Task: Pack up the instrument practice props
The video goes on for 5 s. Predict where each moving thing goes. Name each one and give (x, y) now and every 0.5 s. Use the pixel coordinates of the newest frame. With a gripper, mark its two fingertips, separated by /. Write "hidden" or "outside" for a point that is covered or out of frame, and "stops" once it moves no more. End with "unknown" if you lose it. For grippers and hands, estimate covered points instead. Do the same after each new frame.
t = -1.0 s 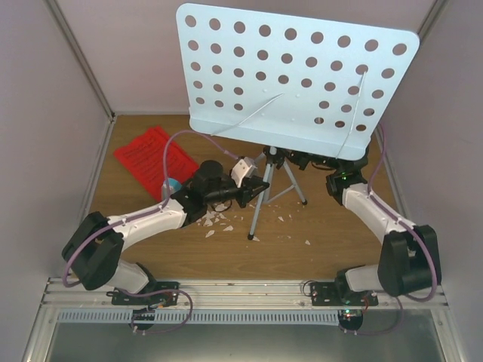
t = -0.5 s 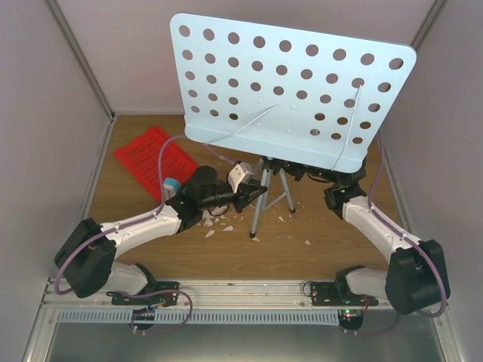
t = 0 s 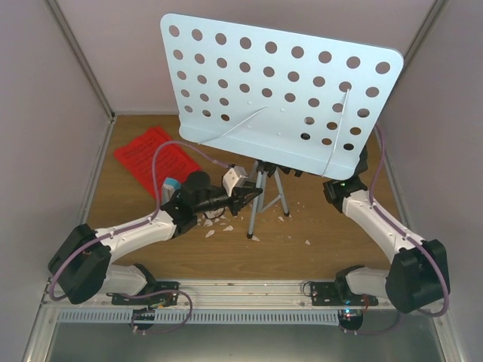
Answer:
light blue perforated music stand: (275, 109) (277, 106) (293, 106) (306, 114) (302, 153) (293, 166) (293, 170) stops
robot's left gripper: (259, 186)/(261, 189) (259, 186)/(261, 189) (265, 188)/(266, 191) (258, 199)/(260, 201) (255, 203)/(258, 205) (254, 206)/(257, 207) (254, 207)/(256, 209) (260, 189)/(262, 190) (253, 184)/(272, 198) (235, 215)/(256, 231) (231, 222)/(252, 240)
robot's right gripper: (264, 151)/(266, 137) (261, 143)/(261, 138) (263, 143)/(264, 138) (274, 148)/(277, 148) (281, 166)/(283, 169) (279, 176)/(281, 180) (279, 181)/(282, 187) (275, 183)/(282, 195) (288, 181)/(301, 193) (302, 183)/(318, 194) (302, 188)/(319, 200)

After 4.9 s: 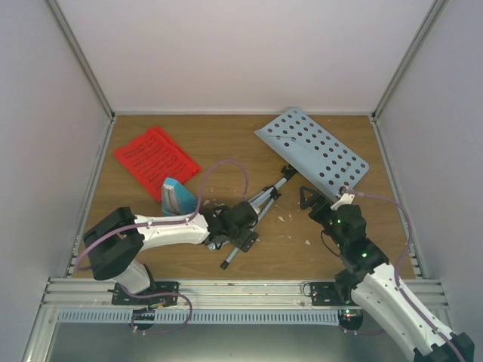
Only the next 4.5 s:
robot's left gripper: (232, 221)/(253, 239) (233, 226)/(246, 239) (232, 221)/(253, 240) (223, 225)/(246, 242) (218, 229)/(241, 244) (224, 232)/(238, 241) (226, 229)/(243, 242) (249, 185)/(270, 201) (123, 136)/(149, 130) (120, 190)/(144, 179)
robot's right gripper: (302, 188)/(318, 199) (305, 190)/(320, 202) (306, 191)/(321, 203) (306, 193)/(322, 205) (307, 195)/(321, 208) (307, 196)/(321, 208) (307, 196)/(323, 207) (325, 161)/(351, 169) (379, 169)/(403, 186) (368, 180)/(393, 194)

